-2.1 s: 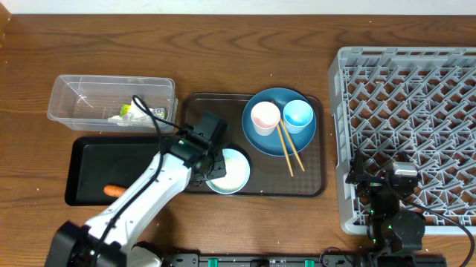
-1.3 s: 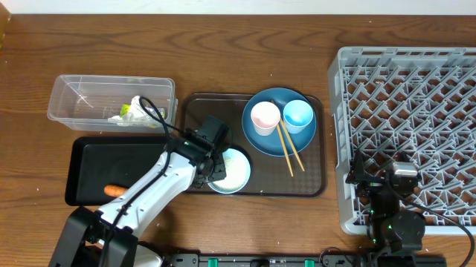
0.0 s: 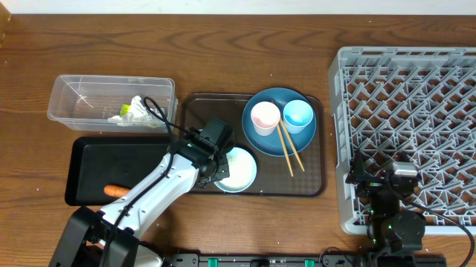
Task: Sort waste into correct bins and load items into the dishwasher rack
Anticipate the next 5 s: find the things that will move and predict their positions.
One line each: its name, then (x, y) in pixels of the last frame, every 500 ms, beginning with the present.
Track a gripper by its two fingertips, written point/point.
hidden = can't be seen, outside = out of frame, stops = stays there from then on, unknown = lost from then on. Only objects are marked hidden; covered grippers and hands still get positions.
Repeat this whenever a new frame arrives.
light blue bowl: (234, 169) (236, 168) (233, 162) (215, 160) (179, 163) (142, 169) (114, 170) (92, 170) (71, 169) (69, 158) (62, 155)
white rice: (234, 171) (236, 169) (233, 163) (215, 161) (179, 165) hidden hidden hidden hidden hidden (104, 172)
robot's left gripper: (213, 172)/(217, 171) (215, 171)/(216, 171) (214, 165)/(215, 165) (192, 167)/(193, 167) (152, 176)/(153, 176) (114, 182)/(115, 181) (81, 187)/(82, 187) (71, 180)/(72, 179) (60, 176)/(61, 176) (61, 161)/(62, 161) (57, 157)/(57, 157)

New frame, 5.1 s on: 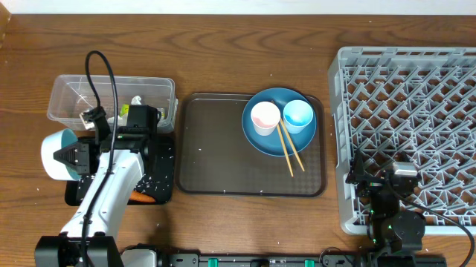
light blue bowl: (61, 155) (61, 154) (63, 150) (68, 141) (83, 123) (119, 117) (164, 128) (208, 139) (206, 135) (205, 133) (206, 131)
white rice: (104, 172) (109, 171) (113, 169) (118, 168) stops
robot's left gripper: (54, 156)/(55, 156) (52, 155)/(52, 155) (57, 147)/(58, 147) (64, 139)/(64, 139) (70, 128)/(70, 128) (139, 87)/(140, 87) (196, 113)/(197, 113) (204, 142)/(207, 140) (205, 143)/(220, 135) (201, 140)/(230, 125) (201, 141)/(231, 125)

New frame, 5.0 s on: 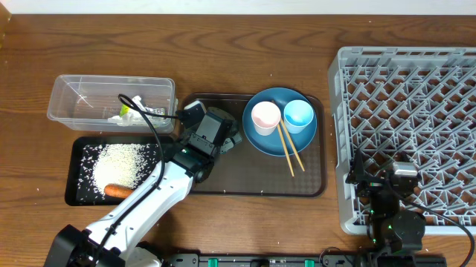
robot's left gripper: (201, 141)/(231, 125) (201, 141)/(231, 125) (200, 141)/(231, 125) (201, 141)/(231, 125) (201, 141)/(231, 125) (201, 141)/(231, 125) (207, 125)/(237, 109) (192, 135)/(223, 122) (185, 142)/(205, 133) (196, 145)/(197, 145) (187, 141)/(188, 141)
robot's right gripper: (358, 150)/(400, 153) (361, 146)/(403, 149) (354, 145)/(397, 143) (360, 102)/(408, 96) (322, 75)/(351, 71) (312, 88)/(334, 88) (312, 99)/(341, 97) (314, 99)/(345, 97) (314, 99)/(346, 97) (313, 99)/(347, 97) (280, 112)/(300, 102)

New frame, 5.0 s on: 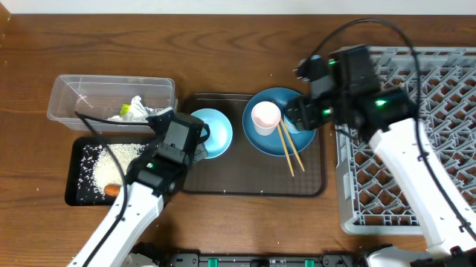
light blue bowl: (208, 133) (220, 139) (226, 141) (230, 138) (237, 131) (262, 89) (342, 46) (415, 52) (429, 62) (414, 69) (393, 79)
robot's left gripper: (187, 141)/(188, 141) (203, 147)/(204, 147) (208, 148)/(208, 147) (209, 147)/(210, 147) (205, 144)/(218, 139) (191, 143)/(209, 140) (188, 151)/(212, 146) (188, 151)/(214, 146) (186, 156)/(215, 150) stops
robot's right gripper: (280, 112)/(300, 102) (242, 131)/(257, 118) (241, 132)/(249, 124) (244, 128)/(246, 127) (253, 119)/(253, 119) (282, 75)/(282, 75) (358, 41)/(358, 41) (427, 48)/(427, 48) (437, 59)/(437, 59) (418, 63)/(418, 63) (390, 73)/(406, 64)

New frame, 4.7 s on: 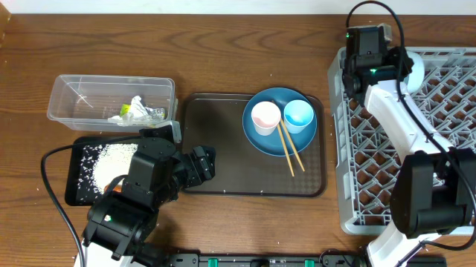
light blue bowl: (408, 72) (390, 82) (384, 87) (384, 87) (384, 87) hidden hidden hidden hidden (384, 87) (384, 87)
pink cup: (266, 118) (266, 118) (266, 118) (266, 118) (266, 118) (266, 118) (264, 118) (266, 121) (252, 96) (240, 81) (262, 92)
robot's left gripper: (186, 155)/(215, 149) (186, 155)/(215, 149) (186, 155)/(215, 149) (187, 156)/(216, 149) (220, 117)/(243, 110) (243, 116)/(263, 112) (250, 120)/(257, 118) (252, 120)/(253, 120) (232, 92)/(233, 92) (222, 78)/(223, 78) (254, 91)/(254, 91)
robot's right gripper: (408, 65)/(408, 65) (376, 76)/(399, 63) (358, 78)/(387, 60) (316, 82)/(342, 67) (306, 71)/(338, 59) (324, 75)/(360, 67) (324, 75)/(359, 67) (324, 75)/(359, 67) (318, 77)/(348, 68) (320, 92)/(331, 71) (303, 107)/(306, 78)

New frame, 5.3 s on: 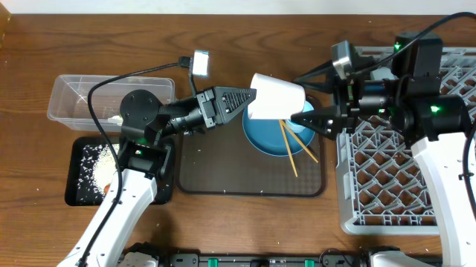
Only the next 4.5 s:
pink cup: (275, 98) (275, 99) (274, 97) (282, 87) (326, 92) (372, 104) (378, 111) (370, 122) (363, 129) (362, 129)
robot's left gripper: (256, 90)/(256, 90) (256, 90)/(256, 91) (256, 91)/(256, 92) (255, 106)/(257, 106) (238, 132)/(242, 130) (222, 141)/(227, 139) (219, 142)/(224, 140) (218, 142)/(224, 140) (216, 143)/(226, 140) (226, 129)/(236, 127)
robot's right gripper: (292, 116)/(292, 83) (282, 119)/(282, 88) (281, 114)/(282, 89) (281, 101)/(288, 80) (331, 85)/(351, 81) (374, 104)/(399, 109) (368, 115)/(393, 120) (362, 118)/(385, 123) (353, 116)/(385, 122) (345, 111)/(374, 117)

